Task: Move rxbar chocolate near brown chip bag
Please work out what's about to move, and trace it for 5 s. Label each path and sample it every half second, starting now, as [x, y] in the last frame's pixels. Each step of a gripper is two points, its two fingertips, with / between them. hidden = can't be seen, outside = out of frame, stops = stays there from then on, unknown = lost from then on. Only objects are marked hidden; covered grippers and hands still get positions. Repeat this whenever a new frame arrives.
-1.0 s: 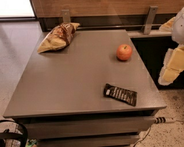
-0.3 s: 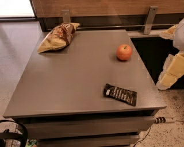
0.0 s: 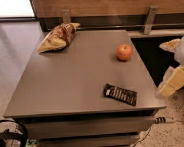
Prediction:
white robot gripper with yellow fingers: [157, 97]/[160, 46] [142, 107]/[151, 62] [131, 110]/[143, 69] [122, 111]/[135, 71] [116, 109]/[128, 74] [112, 106]/[122, 78] [112, 104]/[117, 84] [111, 100]/[115, 87] [111, 99]/[115, 87] stops

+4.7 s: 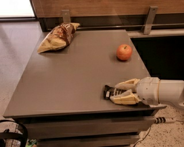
black rxbar chocolate bar: [120, 94] [120, 94] [122, 87] [125, 75] [127, 63] [121, 50] [115, 37] [110, 28] [101, 28] [92, 31] [87, 36]
white robot gripper with yellow fingers: [111, 98]/[115, 86] [111, 98]/[115, 86] [112, 91]/[117, 78] [114, 79]/[119, 66] [115, 67]/[120, 54] [110, 54]/[115, 41] [105, 41]/[109, 28] [101, 32]/[104, 20] [93, 32]/[96, 21] [85, 34]/[88, 25] [81, 39]/[83, 31]

